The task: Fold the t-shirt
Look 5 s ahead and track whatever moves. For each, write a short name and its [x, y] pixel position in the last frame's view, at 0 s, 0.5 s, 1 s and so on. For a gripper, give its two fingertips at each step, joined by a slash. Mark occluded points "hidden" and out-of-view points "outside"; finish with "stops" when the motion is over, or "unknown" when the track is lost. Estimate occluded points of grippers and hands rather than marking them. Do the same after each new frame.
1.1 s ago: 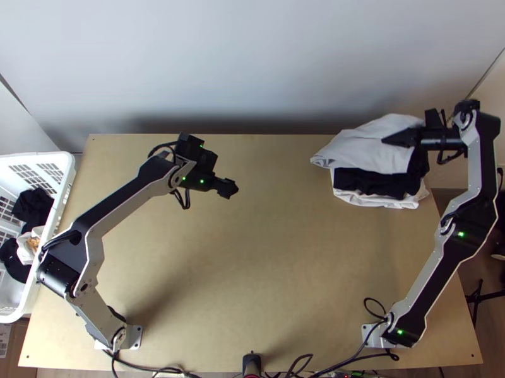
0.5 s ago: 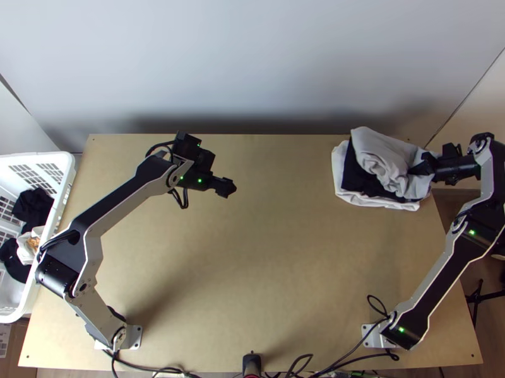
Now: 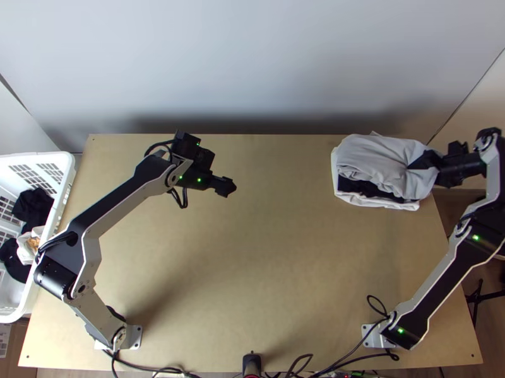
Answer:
robot's left gripper: [216, 183]/[236, 191] [216, 182]/[236, 190] [215, 182]/[235, 189] [214, 183]/[234, 190] [214, 182]/[234, 189] [213, 181]/[233, 187] [210, 181]/[230, 186] [203, 184]/[224, 190] [182, 155]/[204, 158] [113, 164]/[139, 163] [80, 206]/[111, 205]
robot's right gripper: [405, 166]/[421, 179] [424, 148]/[448, 159] [381, 140]/[408, 139] [358, 155]/[384, 153] [354, 168]/[380, 167] [385, 135]/[415, 138] [395, 158]/[423, 163] [394, 161]/[420, 166] [414, 117]/[450, 120] [392, 144]/[430, 145] [368, 189]/[403, 186]

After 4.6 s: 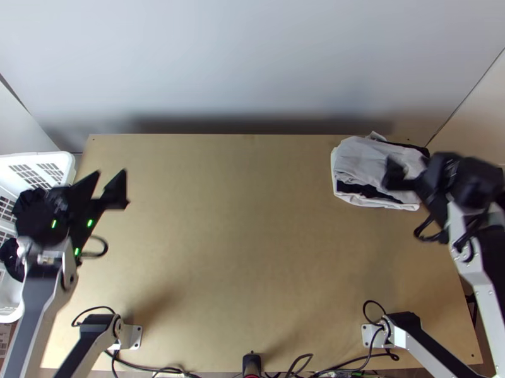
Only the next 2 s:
robot's left gripper: [100, 173]/[128, 172] [80, 211]/[110, 210] [86, 221]/[116, 220] [101, 230]/[128, 228] [104, 234]/[131, 232]
robot's right gripper: [381, 157]/[418, 156] [367, 196]/[403, 193] [370, 224]/[405, 220] [363, 233]/[396, 228] [362, 234]/[395, 229]

